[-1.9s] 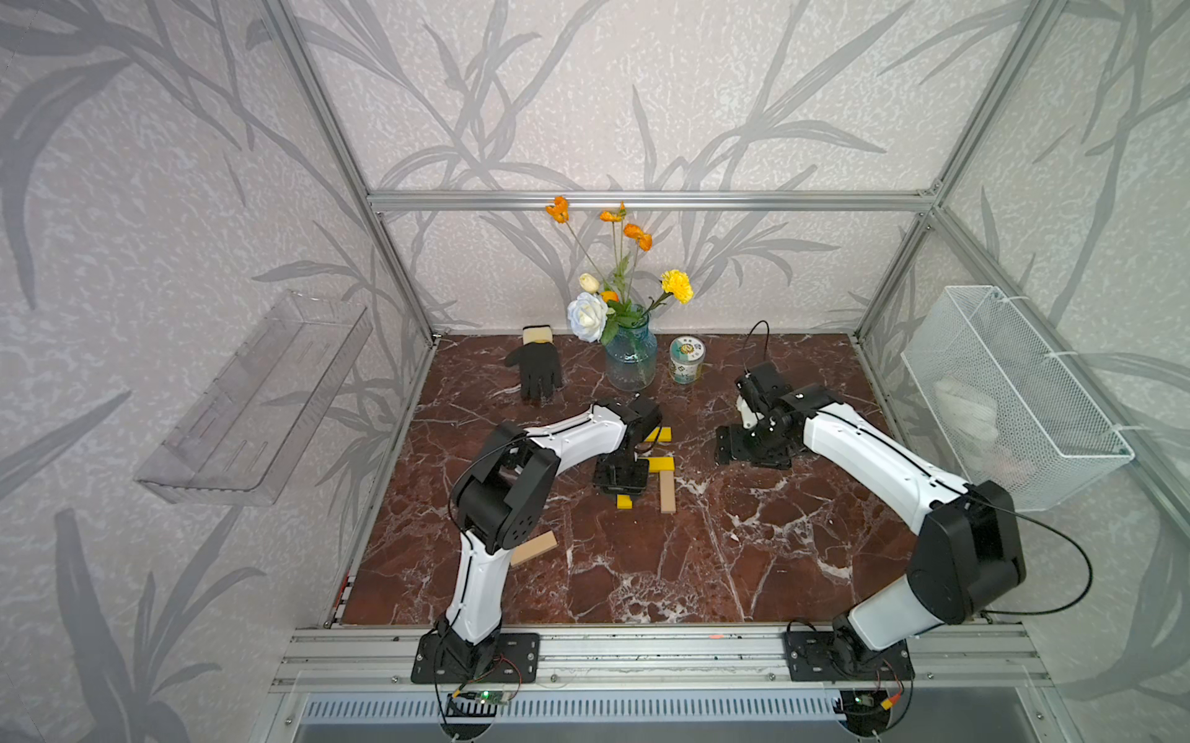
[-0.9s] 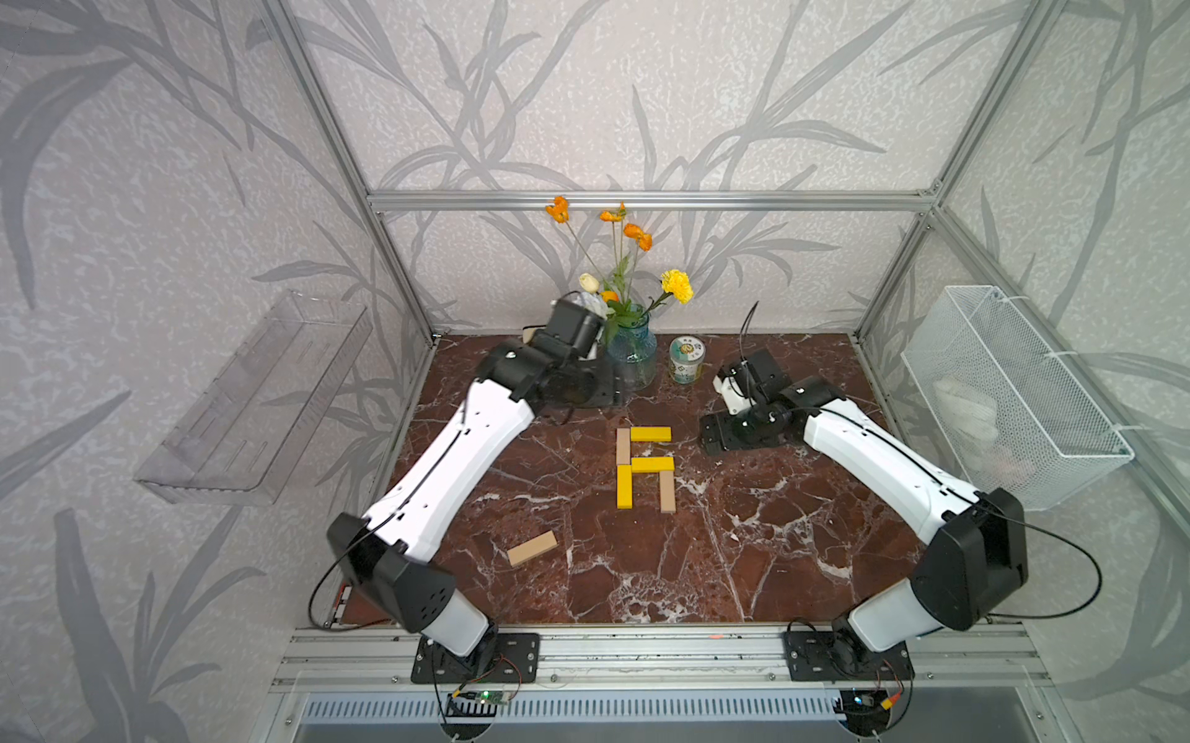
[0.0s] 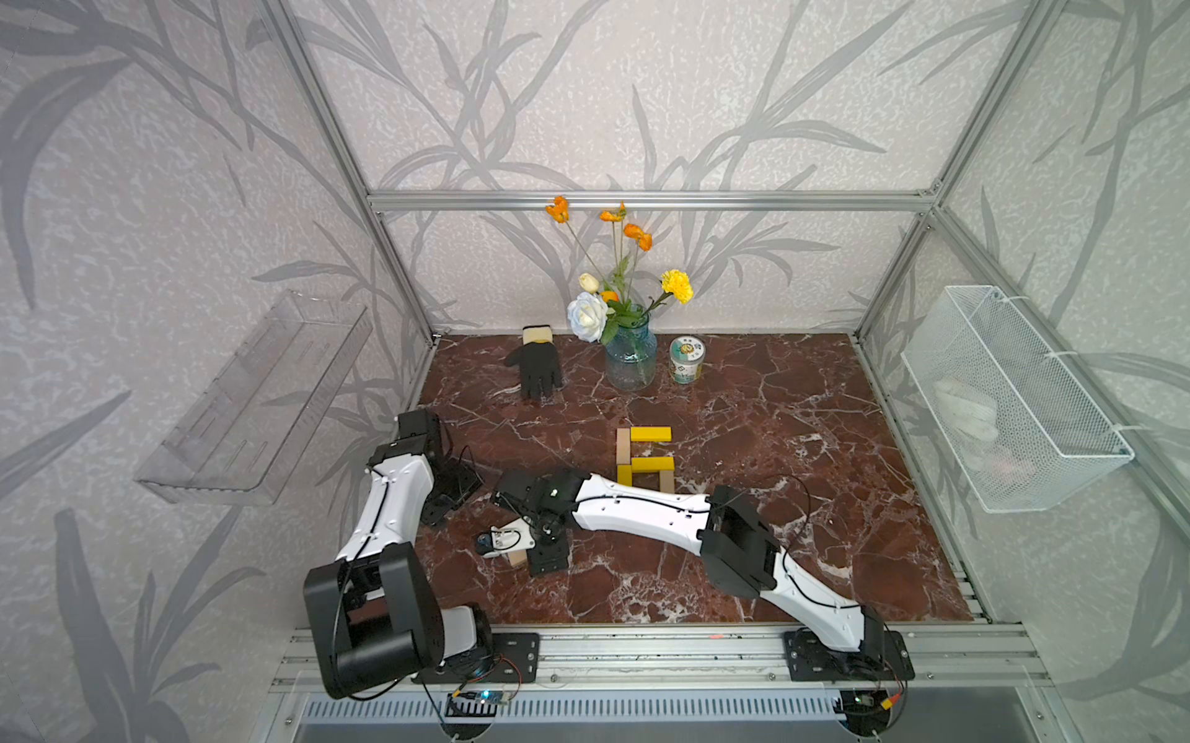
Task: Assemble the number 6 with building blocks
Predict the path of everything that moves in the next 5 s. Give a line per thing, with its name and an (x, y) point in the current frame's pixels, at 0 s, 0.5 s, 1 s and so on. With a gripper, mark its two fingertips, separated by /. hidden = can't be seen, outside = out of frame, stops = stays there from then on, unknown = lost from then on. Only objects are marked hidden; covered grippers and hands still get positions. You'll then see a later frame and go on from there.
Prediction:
plain wooden block: (532, 548) (532, 555) (586, 537) (615, 512) (628, 517) stops
robot's left gripper: (448, 519)/(475, 490) (449, 518)/(475, 490) (458, 504)/(481, 476) (480, 499)/(502, 472) (489, 496)/(511, 469) stops
robot's right gripper: (540, 571)/(532, 527) (545, 560)/(542, 546) (596, 540)/(595, 526) (635, 510)/(635, 496) (638, 524)/(638, 509) stops

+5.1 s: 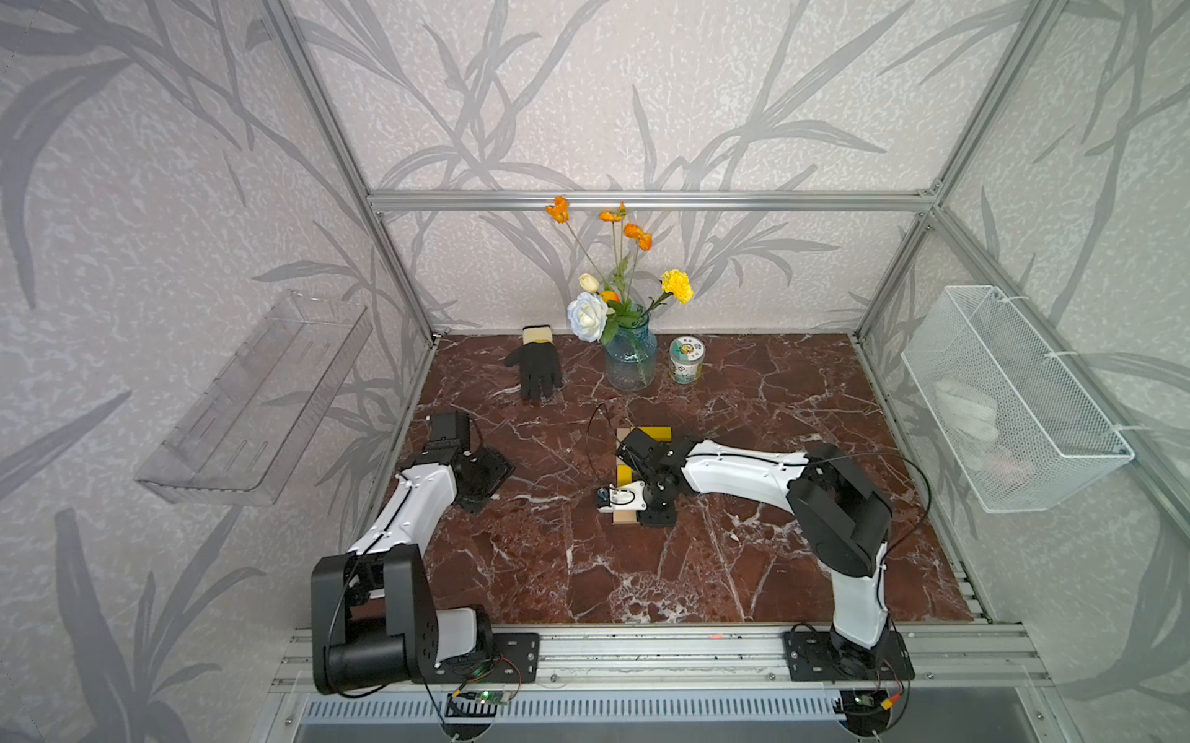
robot's right gripper: (646, 522)/(645, 508) (647, 521)/(646, 507) (647, 521)/(646, 507) (647, 521)/(646, 507) (647, 520)/(646, 507) (647, 520)/(646, 507) (649, 517)/(649, 503) (650, 520)/(649, 497) (652, 525)/(651, 490) (666, 452)/(673, 425) (705, 477)/(705, 476)

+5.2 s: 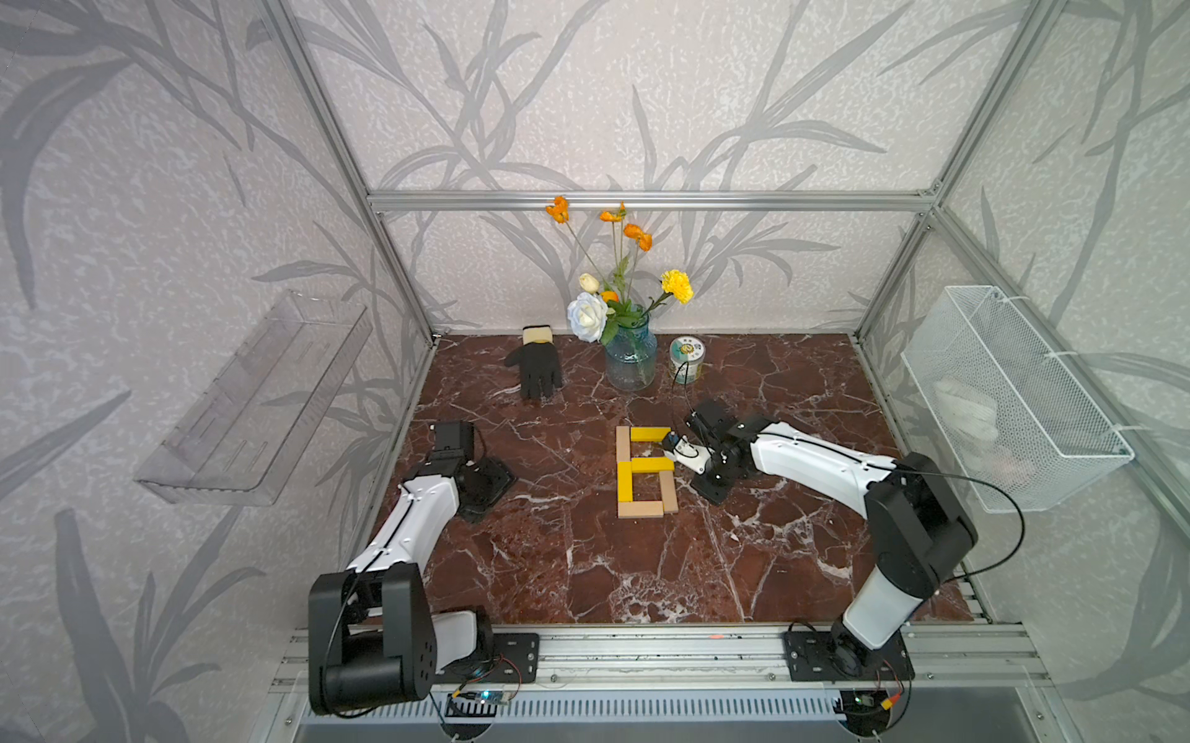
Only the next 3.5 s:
robot's left gripper: (490, 506)/(513, 480) (490, 507)/(514, 481) (491, 508)/(514, 482) (490, 503)/(514, 477) (478, 420)/(509, 392) (436, 488)/(483, 469) (449, 445)/(493, 431) (463, 430)/(508, 422)
robot's right gripper: (705, 489)/(705, 488) (691, 508)/(692, 507) (685, 513)/(686, 513) (687, 506)/(708, 475) (774, 385)/(826, 374) (776, 474)/(823, 470) (755, 434)/(798, 426) (763, 434)/(807, 428)

